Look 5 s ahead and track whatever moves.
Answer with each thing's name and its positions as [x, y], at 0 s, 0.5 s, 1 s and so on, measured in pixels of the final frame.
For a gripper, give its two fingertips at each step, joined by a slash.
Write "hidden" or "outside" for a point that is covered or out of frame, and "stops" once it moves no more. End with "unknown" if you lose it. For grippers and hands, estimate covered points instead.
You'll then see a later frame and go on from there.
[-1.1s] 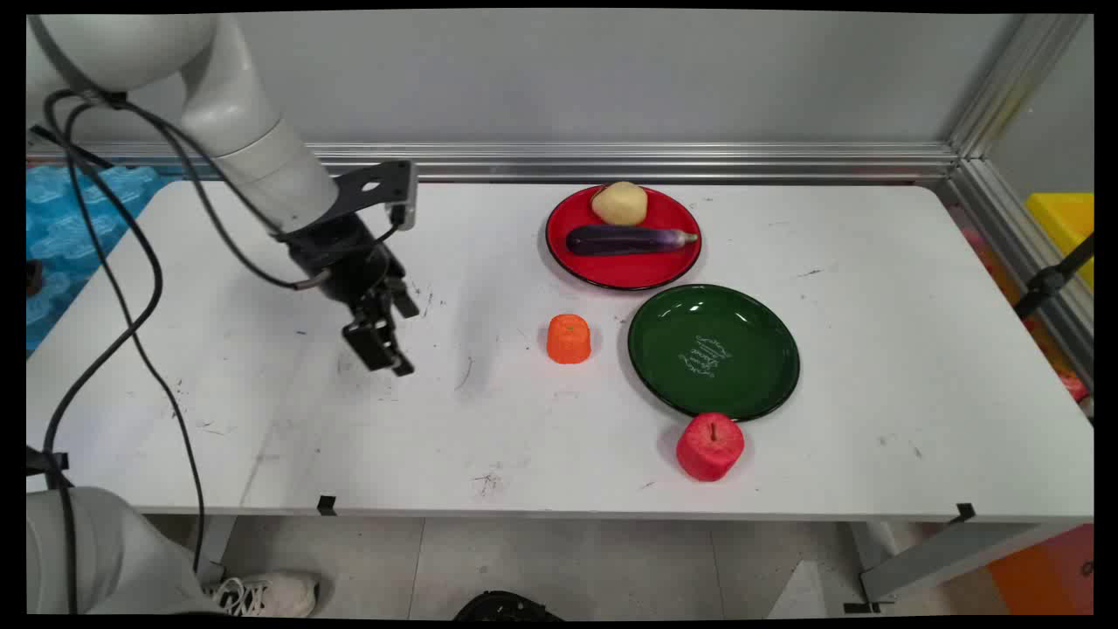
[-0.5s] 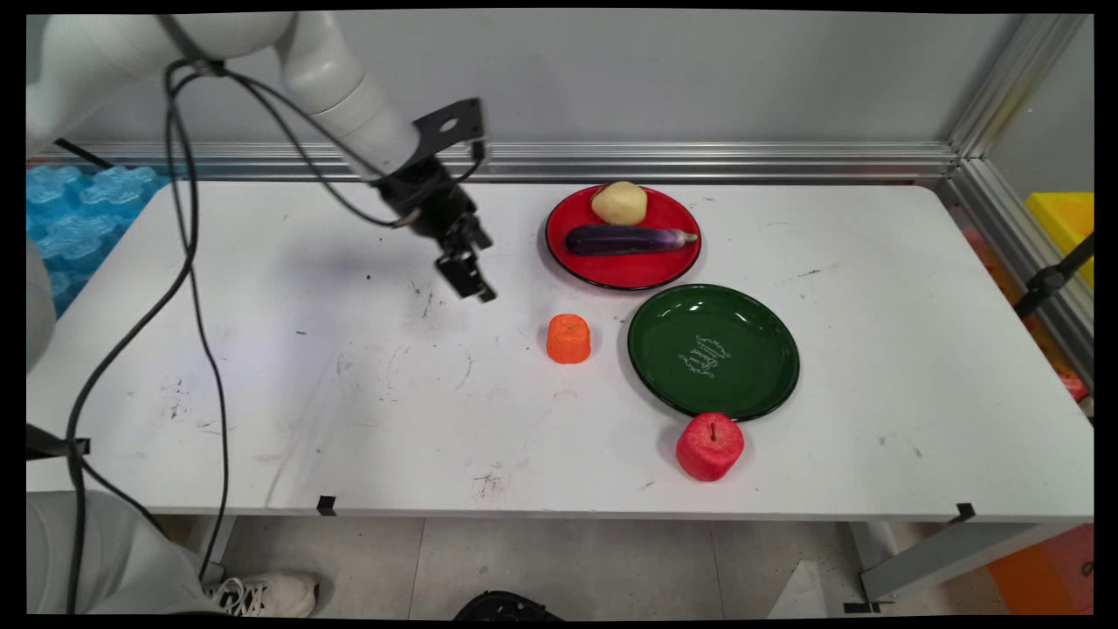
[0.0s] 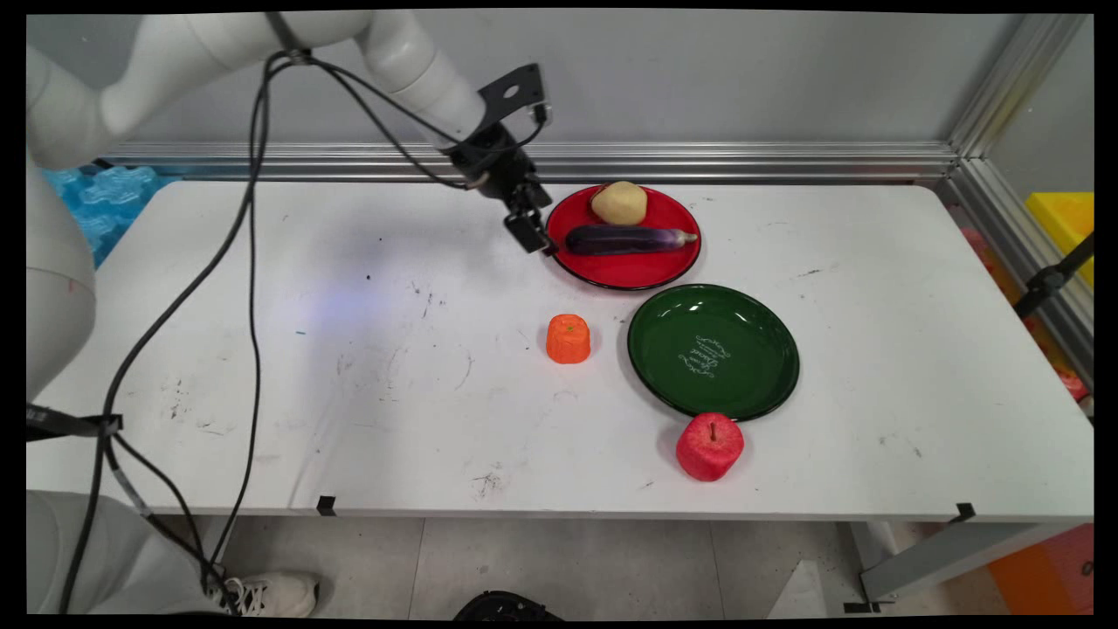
purple eggplant: [629, 239] [629, 239] [629, 239] [629, 239] [634, 236] [639, 232] [638, 232] [598, 253] [559, 275] [538, 289] [538, 295]
robot gripper: [550, 250]/[545, 201] [586, 243]/[583, 194] [597, 247]/[598, 202] [608, 255]/[603, 210] [612, 249]/[609, 212] [617, 243]/[615, 213] [615, 240]/[615, 218] [573, 261]/[574, 237] [532, 281]/[533, 257] [511, 295]/[512, 270] [514, 300]/[514, 277]

